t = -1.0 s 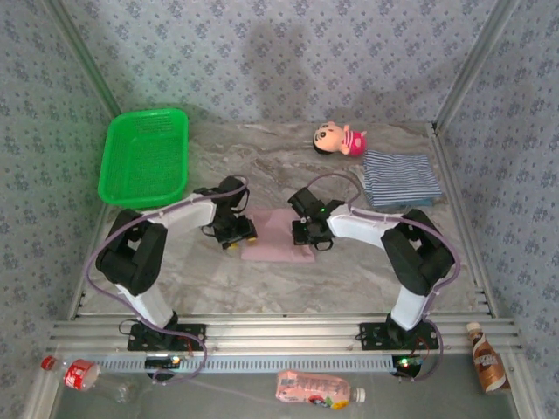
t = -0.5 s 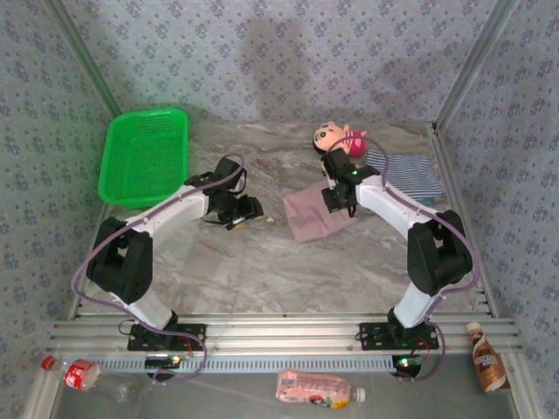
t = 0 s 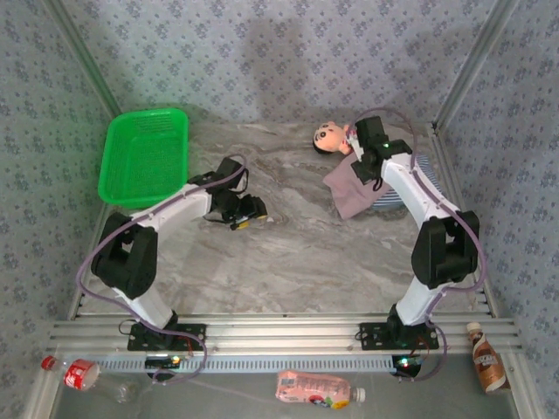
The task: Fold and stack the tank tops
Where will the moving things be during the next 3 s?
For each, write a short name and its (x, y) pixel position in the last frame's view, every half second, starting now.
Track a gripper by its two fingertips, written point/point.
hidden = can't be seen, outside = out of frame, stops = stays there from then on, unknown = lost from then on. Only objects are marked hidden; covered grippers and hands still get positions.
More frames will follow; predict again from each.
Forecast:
pink tank top: (355, 184) (367, 174) (375, 163) (383, 161) (397, 175) stops
robot's left gripper: (249, 224)/(263, 216) (252, 225)/(266, 218) (256, 224)/(271, 217) (257, 226)/(271, 220) (257, 229)/(272, 222) (248, 222)/(264, 217) (189, 212)/(219, 208)
robot's right gripper: (371, 169)/(373, 168) (392, 151)/(394, 150) (393, 140)/(394, 139) (409, 143)/(411, 142) (423, 163)/(427, 162) (417, 156)/(438, 151) (365, 201)/(395, 202)

